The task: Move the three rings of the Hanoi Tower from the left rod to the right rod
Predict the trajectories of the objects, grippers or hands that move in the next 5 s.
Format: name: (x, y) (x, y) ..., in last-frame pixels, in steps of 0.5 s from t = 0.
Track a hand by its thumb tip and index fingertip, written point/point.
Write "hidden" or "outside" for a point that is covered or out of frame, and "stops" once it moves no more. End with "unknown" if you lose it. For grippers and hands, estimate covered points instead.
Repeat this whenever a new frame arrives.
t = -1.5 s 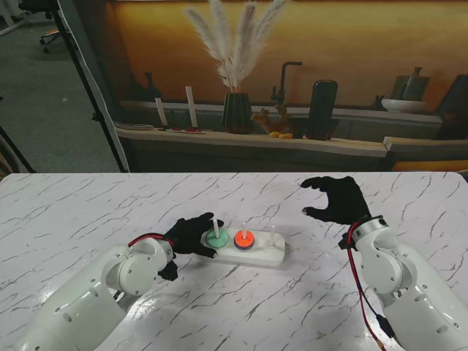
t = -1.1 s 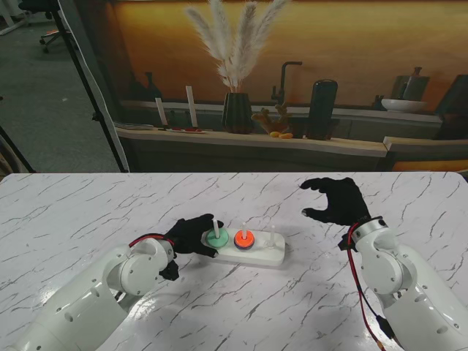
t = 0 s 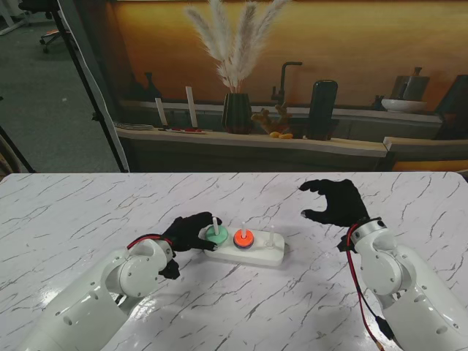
green ring: (216, 235) (216, 225) (215, 216) (222, 211) (239, 213) (253, 214) (263, 215) (268, 217) (269, 221) (270, 224) (271, 228)
left hand: (215, 248)/(221, 222) (214, 239)/(220, 212) (214, 230)/(220, 203) (220, 225)/(227, 198) (235, 228)/(244, 200) (250, 229)/(258, 202) (260, 230)/(268, 203) (265, 231)/(273, 205) (266, 235)/(275, 209) (266, 238)/(276, 213) (266, 239)/(275, 218)
right hand: (302, 214)/(299, 188) (302, 215)/(299, 189) (301, 216)/(299, 191) (302, 217)/(300, 192) (306, 218)/(304, 194) (311, 221)/(309, 197) (317, 223)/(315, 200) (323, 224)/(322, 201) (326, 224)/(325, 201) stops

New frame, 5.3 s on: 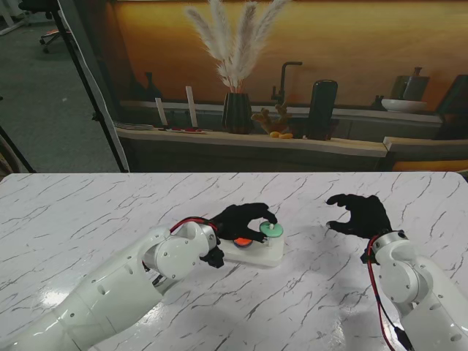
green ring: (271, 230) (270, 240) (270, 243) stops
left hand: (265, 239)/(275, 222) (262, 243)/(275, 215) (256, 241)/(269, 207) (246, 238)/(259, 205) (239, 245)/(252, 211) (236, 252)/(248, 218) (237, 252)/(245, 217) (239, 252)/(247, 218) (238, 251)/(248, 221) (237, 248)/(247, 224) (238, 245)/(245, 222)

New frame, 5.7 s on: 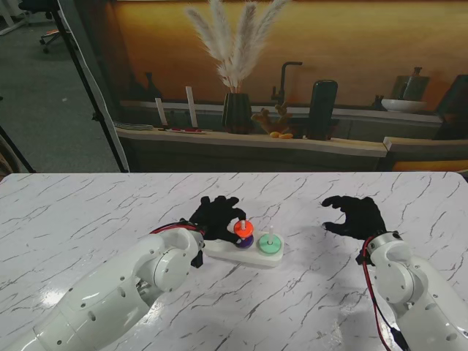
orange ring: (244, 229) (241, 221) (238, 214) (224, 209) (215, 213) (212, 216) (213, 219) (214, 221) (215, 229) (216, 233) (216, 235)
left hand: (239, 241)/(244, 218) (236, 233)/(240, 211) (233, 228)/(237, 204) (219, 222)/(223, 199) (210, 226)/(214, 203) (207, 229)/(211, 207) (208, 231)/(213, 209) (209, 233)/(214, 212) (206, 240)/(213, 216) (210, 241)/(217, 212) (218, 237)/(227, 205)

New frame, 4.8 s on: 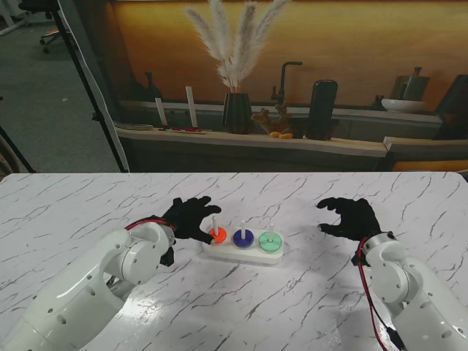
left hand: (212, 241)/(220, 210) (228, 237)/(237, 205) (236, 241)/(247, 209) (237, 246)/(251, 214) (237, 250)/(252, 219) (237, 252)/(250, 223) (238, 251)/(249, 226) (239, 250)/(249, 227) stops

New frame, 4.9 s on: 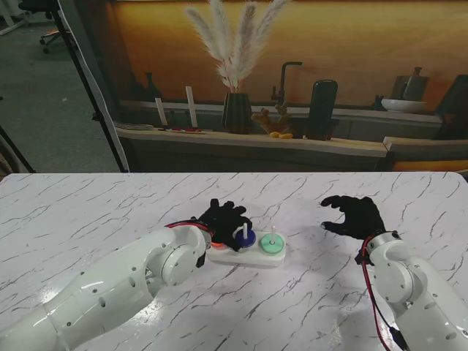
dark blue ring: (246, 238) (246, 231) (249, 225) (255, 223) (264, 222) (271, 222) (274, 226) (275, 227) (273, 228) (273, 232) (272, 241)
left hand: (240, 249)/(251, 227) (241, 243)/(251, 220) (243, 237)/(254, 214) (249, 236)/(260, 213) (259, 234)/(268, 212) (265, 234)/(274, 211) (268, 237)/(278, 215) (269, 238)/(279, 216) (268, 239)/(277, 217) (267, 241)/(277, 219) (261, 244)/(273, 213)
right hand: (322, 225)/(321, 204) (322, 225)/(320, 204) (322, 225)/(320, 204) (322, 225)/(320, 204) (325, 226)/(324, 205) (330, 226)/(329, 205) (332, 227)/(331, 205) stops

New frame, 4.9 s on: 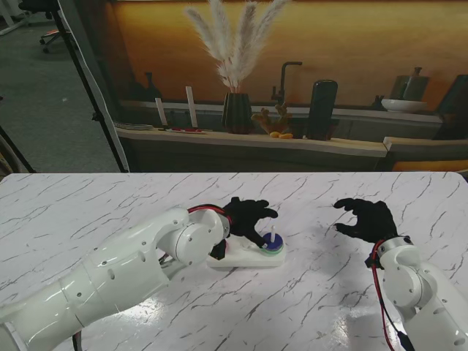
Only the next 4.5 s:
left hand: (265, 246)/(276, 215) (245, 239)/(255, 206) (224, 238)/(231, 205) (214, 246)/(217, 214) (209, 253)/(213, 221) (212, 259)/(216, 227) (215, 260)/(219, 227) (218, 263)/(222, 230) stops
right hand: (335, 227)/(334, 205) (333, 227)/(332, 205) (330, 227)/(330, 206) (328, 227)/(328, 207) stops

